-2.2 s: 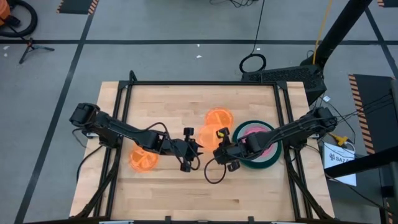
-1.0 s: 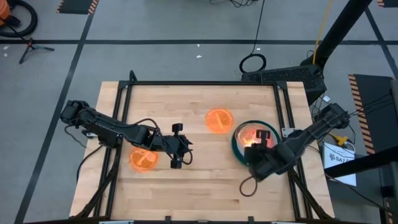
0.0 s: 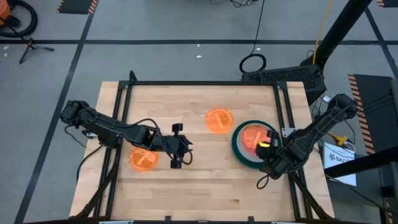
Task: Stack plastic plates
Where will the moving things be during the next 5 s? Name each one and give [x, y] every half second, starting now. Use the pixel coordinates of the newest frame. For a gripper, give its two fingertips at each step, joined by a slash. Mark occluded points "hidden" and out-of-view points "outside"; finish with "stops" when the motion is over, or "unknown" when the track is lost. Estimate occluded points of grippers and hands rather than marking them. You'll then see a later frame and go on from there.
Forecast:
robot's left gripper: [193, 144]/[192, 150] [193, 144]/[193, 150] [194, 143]/[194, 148] [197, 139]/[197, 145] [198, 138]/[198, 143] [202, 136]/[202, 141] [212, 132]/[213, 137] [218, 131]/[219, 137] [218, 127]/[219, 136] stops
robot's right gripper: [256, 149]/[256, 147] [255, 151]/[257, 145] [255, 153]/[257, 147] [242, 149]/[244, 142] [232, 146]/[233, 138] [240, 136]/[241, 129] [250, 135]/[250, 128] stops

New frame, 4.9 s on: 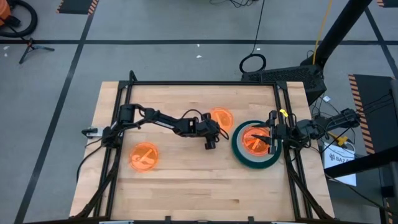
robot's left gripper: [215, 128]/[216, 135] [216, 131]/[216, 134] [216, 132]/[216, 133] [215, 132]/[215, 133] [216, 135]/[216, 136] [212, 143]/[212, 144] [206, 146]/[206, 147] [193, 142]/[193, 143] [182, 132]/[182, 134] [172, 128]/[172, 129] [171, 127]/[171, 128]
robot's right gripper: [252, 134]/[252, 127] [252, 134]/[252, 127] [252, 134]/[252, 127] [252, 134]/[252, 127] [251, 133]/[252, 125] [244, 135]/[245, 128] [230, 140]/[231, 133] [219, 141]/[221, 134] [210, 139]/[212, 132] stops

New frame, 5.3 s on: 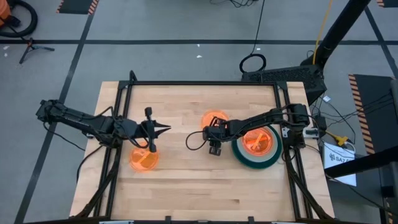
translucent orange plastic plate: [215, 123] [214, 122] [214, 122] [212, 123] [217, 123] [231, 128] [248, 135] [256, 138] stops
robot's left gripper: [171, 127]/[171, 128] [171, 127]/[171, 128] [171, 127]/[171, 128] [171, 127]/[171, 128] [171, 127]/[171, 128] [170, 127]/[171, 128] [171, 127]/[171, 128] [170, 127]/[171, 128] [170, 127]/[170, 129] [167, 129]/[168, 131] [162, 134]/[163, 135]
robot's right gripper: [210, 139]/[211, 134] [210, 138]/[211, 135] [210, 136]/[210, 135] [209, 133]/[209, 133] [212, 133]/[212, 133] [235, 139]/[235, 139] [251, 152]/[251, 152] [252, 153]/[254, 150] [234, 149]/[236, 144] [227, 150]/[227, 146] [230, 141]/[230, 137]

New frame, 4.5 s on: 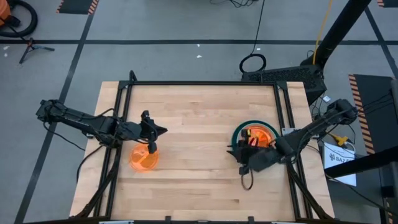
translucent orange plastic plate: [144, 157] [144, 157] [144, 157] [144, 157] [144, 157] [147, 158] [152, 159] stops
robot's left gripper: [167, 129]/[168, 131] [162, 134]/[163, 135] [147, 139]/[148, 140] [147, 146]/[147, 147] [145, 154]/[145, 155] [152, 159]/[153, 160] [168, 161]/[169, 162] [163, 156]/[163, 157] [159, 149]/[159, 150] [156, 146]/[155, 148] [156, 139]/[156, 146]
robot's right gripper: [227, 150]/[227, 146] [230, 141]/[230, 137] stops

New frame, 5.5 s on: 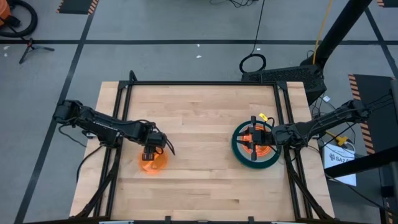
translucent orange plastic plate: [153, 159] [153, 159] [153, 159] [153, 159] [155, 160] [158, 160] [174, 149] [190, 137] [193, 134] stops
robot's left gripper: [155, 140]/[154, 147] [157, 141]/[157, 148] [156, 142]/[156, 149] [156, 143]/[156, 150] [156, 145]/[156, 147] [157, 146]/[157, 146] [169, 138]/[169, 138] [181, 124]/[181, 124] [183, 123]/[183, 123] stops
robot's right gripper: [232, 140]/[232, 136] [232, 140]/[232, 136] [232, 140]/[232, 136] [232, 140]/[232, 136] [232, 140]/[232, 136] [232, 139]/[232, 136] [232, 137]/[233, 133] [223, 135]/[224, 131] [213, 132]/[215, 128] [203, 131]/[207, 124] [205, 127]/[208, 123]

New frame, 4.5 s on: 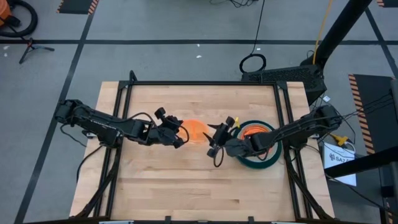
translucent orange plastic plate: [194, 132] [195, 131] [196, 132] [197, 133] [197, 134] [197, 135] [198, 136] [198, 137] [206, 138] [232, 138] [256, 141]
robot's left gripper: [183, 121]/[183, 121] [184, 121]/[184, 121] [186, 121]/[186, 121] [186, 122]/[186, 123] [186, 124]/[187, 125] [187, 127]/[187, 127] [186, 127]/[187, 128] [186, 128]/[187, 129] [182, 124]/[184, 129] [174, 121]/[176, 126] [174, 121]/[176, 126]
robot's right gripper: [203, 131]/[207, 124] [205, 127]/[208, 123] [206, 126]/[207, 124] [207, 125]/[207, 125] [206, 126]/[206, 126] [206, 127]/[206, 127] [206, 127]/[206, 127] [207, 127]/[207, 127] [209, 130]/[209, 130] [239, 129]/[239, 129] [262, 128]/[262, 128]

